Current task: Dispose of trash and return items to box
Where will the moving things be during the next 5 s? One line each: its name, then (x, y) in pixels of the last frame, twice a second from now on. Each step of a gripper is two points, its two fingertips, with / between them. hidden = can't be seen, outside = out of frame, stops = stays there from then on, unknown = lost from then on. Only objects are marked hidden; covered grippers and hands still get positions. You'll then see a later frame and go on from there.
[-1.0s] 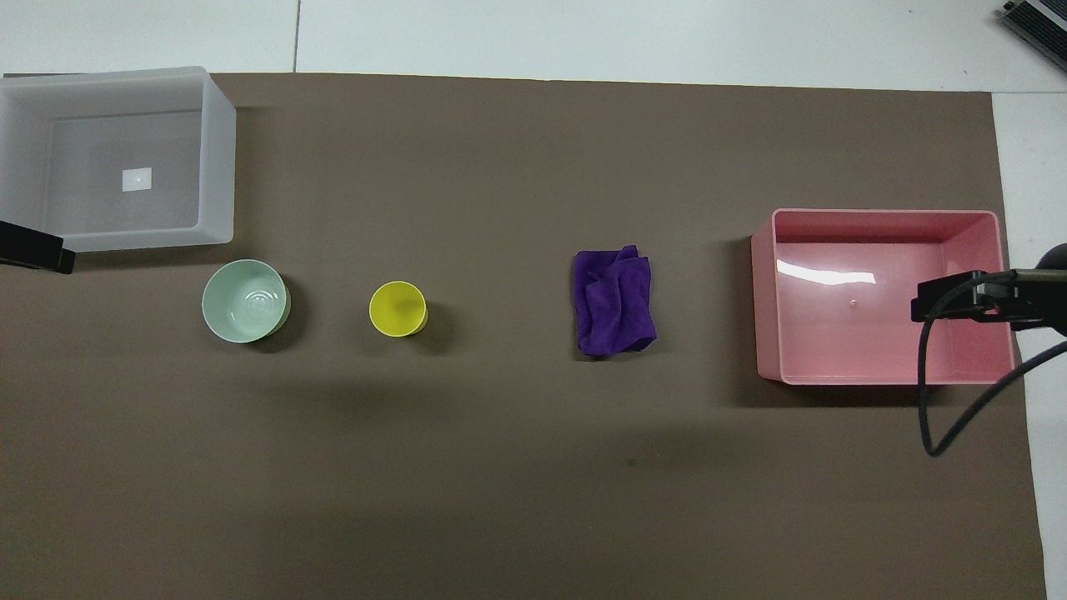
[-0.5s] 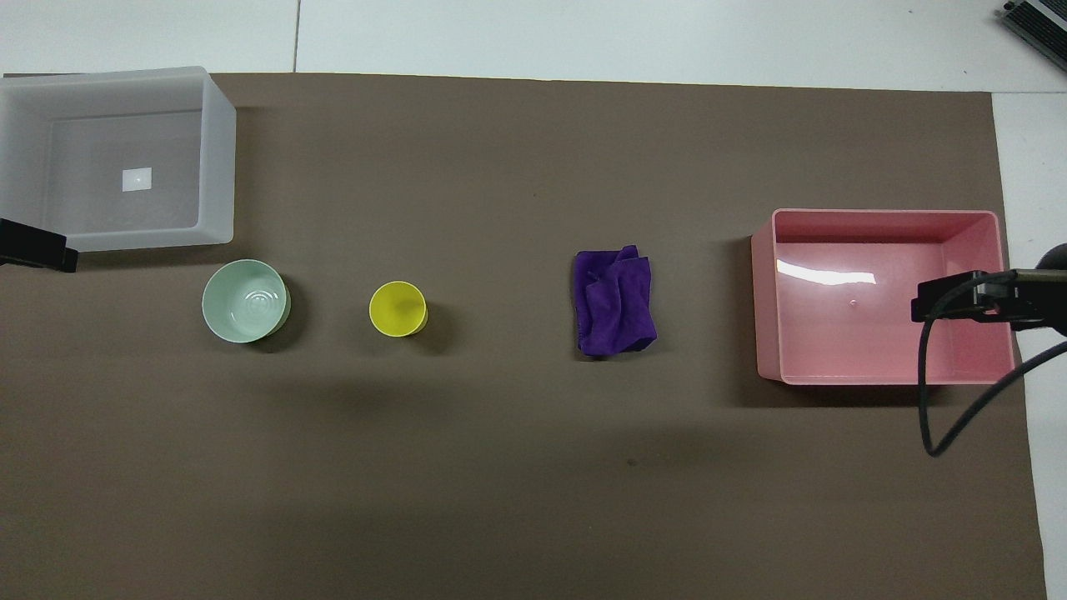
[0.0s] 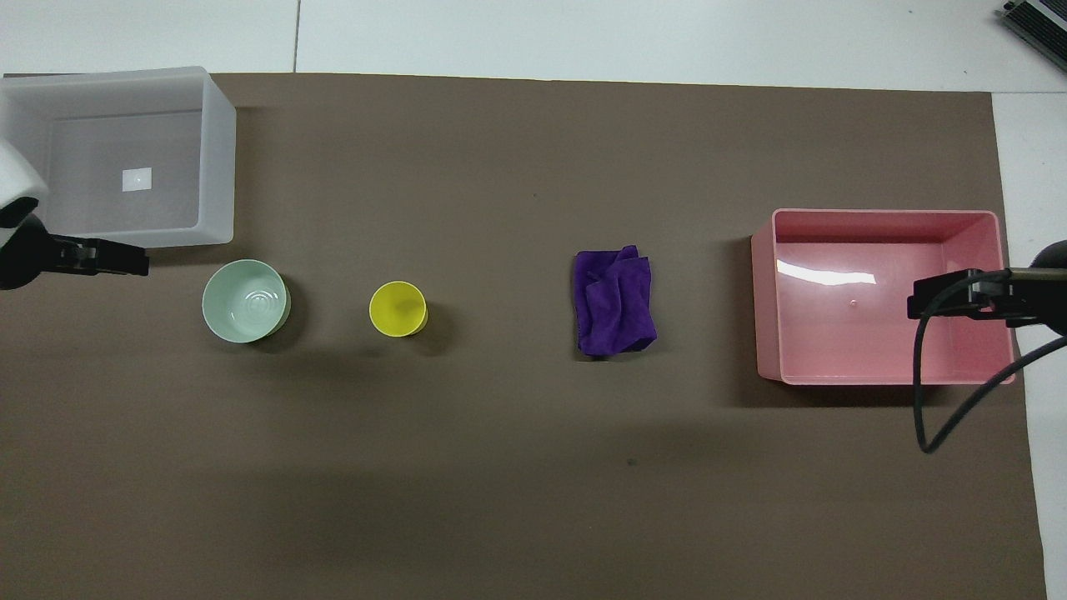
pale green bowl: (245, 302) (245, 302) (245, 302) (235, 289) (195, 258) (147, 213) (147, 176) (155, 166) stops
purple cloth: (614, 302) (614, 302) (614, 302) (614, 302) (614, 302) (614, 302) (636, 296) (726, 276) (862, 250) (884, 262) (859, 282)
robot's left gripper: (141, 263)/(61, 260) (214, 274)/(148, 271) (231, 289)/(189, 289) (199, 284)/(198, 284) (110, 228)/(109, 228) (55, 148)/(54, 149) (103, 163)/(101, 164) (137, 150)/(88, 154) (226, 213)/(158, 210) (341, 273)/(279, 268) (388, 310)/(349, 308)
robot's right gripper: (1007, 316)/(914, 308) (846, 278)/(767, 275) (710, 269)/(645, 269) (648, 297)/(591, 300) (643, 304)/(595, 307) (623, 306)/(615, 306) (638, 303)/(630, 302) (726, 272)/(716, 271) (879, 248)/(869, 247) (879, 281)/(872, 280) (852, 295)/(844, 294)

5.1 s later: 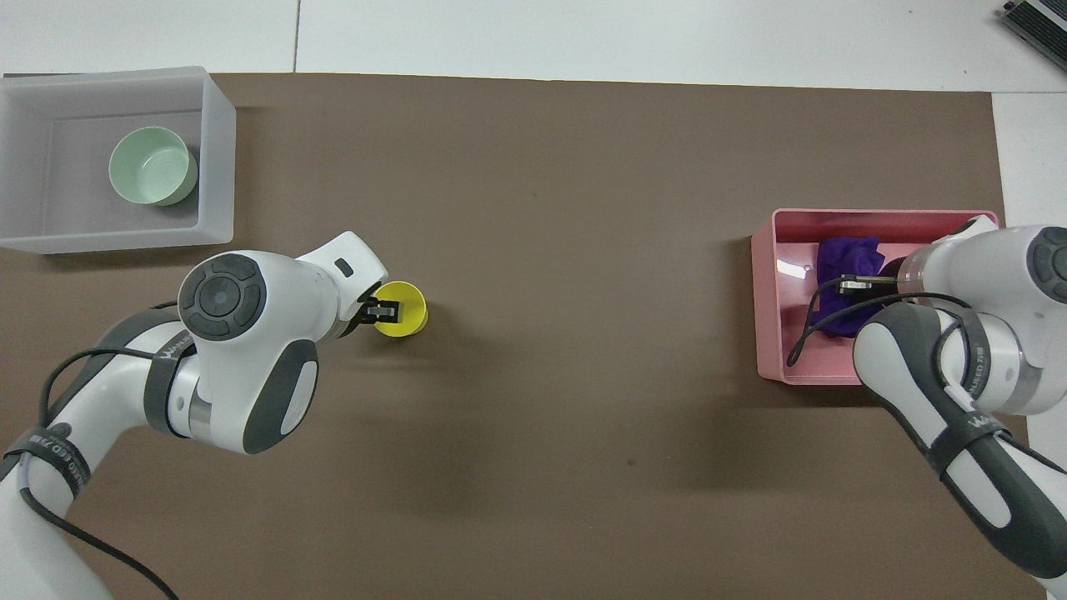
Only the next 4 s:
yellow cup: (398, 308) (385, 277) (215, 172) (109, 137) (134, 152) stops
robot's left gripper: (384, 310)/(356, 309) (349, 266)/(348, 266) (146, 161)/(144, 161) (65, 133)/(63, 134) (101, 157)/(99, 157) (124, 146)/(97, 152) (134, 141)/(61, 146) (129, 229)/(45, 226) (68, 255)/outside
robot's right gripper: (851, 295)/(842, 294) (893, 281)/(838, 275) (920, 286)/(843, 274) (1021, 296)/(928, 279) (1037, 301)/(941, 287) (1037, 304)/(941, 293) stops

